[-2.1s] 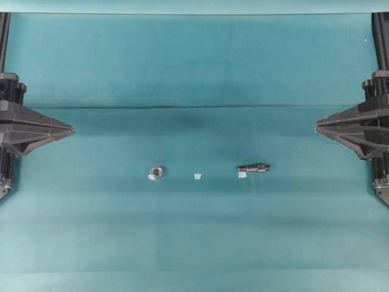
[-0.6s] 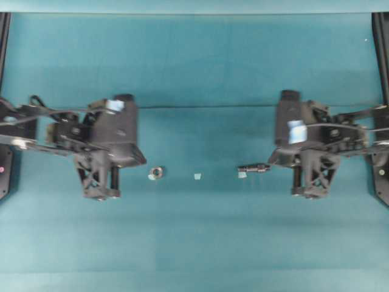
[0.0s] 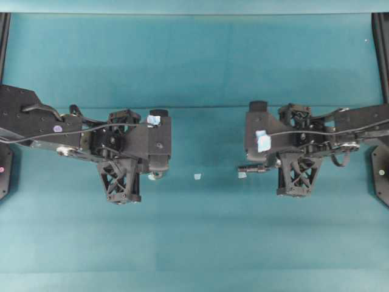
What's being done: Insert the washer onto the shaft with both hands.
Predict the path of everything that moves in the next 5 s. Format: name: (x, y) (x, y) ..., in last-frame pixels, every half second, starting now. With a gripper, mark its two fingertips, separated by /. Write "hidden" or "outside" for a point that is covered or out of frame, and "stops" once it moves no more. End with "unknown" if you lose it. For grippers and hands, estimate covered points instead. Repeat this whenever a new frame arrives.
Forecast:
robot's left gripper: (158, 167)/(158, 168) (157, 167)/(157, 168) (153, 152)/(153, 187) (160, 154)/(160, 188) (162, 158)/(162, 190) (161, 155)/(162, 186) (160, 155)/(161, 186) (159, 155)/(160, 186) (159, 155)/(160, 186) (159, 155)/(160, 186) (159, 164)/(159, 178)
robot's right gripper: (266, 160)/(266, 160) (261, 159)/(261, 158) (264, 178)/(263, 138) (261, 177)/(260, 138) (258, 180)/(256, 142) (257, 185)/(255, 146) (257, 185)/(255, 147) (262, 185)/(259, 147) (261, 185)/(259, 147) (260, 185)/(258, 147) (259, 173)/(258, 158)

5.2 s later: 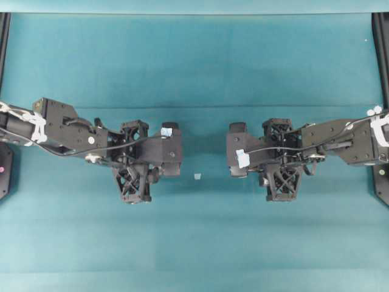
metal washer: (156, 172) (156, 172) (156, 172) (156, 172) (156, 172) (155, 173) (159, 171) (164, 168) (170, 165) (179, 163) (191, 164)
dark metal shaft: (254, 169) (253, 168) (253, 167) (251, 164) (252, 166) (253, 168) (251, 167) (249, 166) (245, 166) (239, 170) (232, 174)
robot's left gripper: (158, 165)/(159, 179) (158, 167)/(158, 180) (158, 167)/(158, 181) (158, 167)/(158, 181) (158, 167)/(158, 181) (157, 168)/(157, 182) (165, 166)/(165, 180) (169, 161)/(169, 175) (173, 157)/(173, 172) (180, 154)/(180, 169) (194, 155)/(194, 171)
robot's right gripper: (259, 169)/(259, 162) (258, 169)/(258, 162) (256, 165)/(256, 160) (257, 163)/(257, 160) (255, 164)/(255, 161) (256, 168)/(256, 164) (249, 165)/(250, 162) (248, 165)/(248, 162) (249, 168)/(249, 164) (241, 174)/(242, 170) (235, 175)/(235, 172)

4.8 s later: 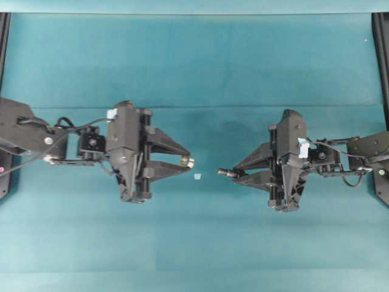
metal washer: (187, 162) (196, 168) (201, 169) (205, 171) (210, 172) (215, 173) stops
dark metal shaft: (233, 174) (230, 173) (227, 174) (223, 174) (221, 174) stops
robot's left gripper: (189, 153)/(189, 168) (200, 159)/(200, 175) (207, 161)/(207, 176) (210, 162)/(210, 177) (213, 164)/(213, 179) (215, 165)/(215, 180) (219, 165)/(219, 181) (220, 165)/(220, 180) (220, 164)/(221, 181) (220, 155)/(221, 188) (198, 152)/(198, 185)
robot's right gripper: (237, 175)/(237, 172) (233, 175)/(233, 171) (228, 177)/(228, 173) (226, 176)/(226, 173) stops

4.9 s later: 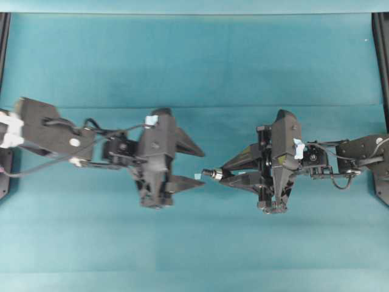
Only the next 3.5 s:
robot's left gripper: (204, 153)/(205, 185) (163, 149)/(162, 182) (145, 146)/(143, 180) stops

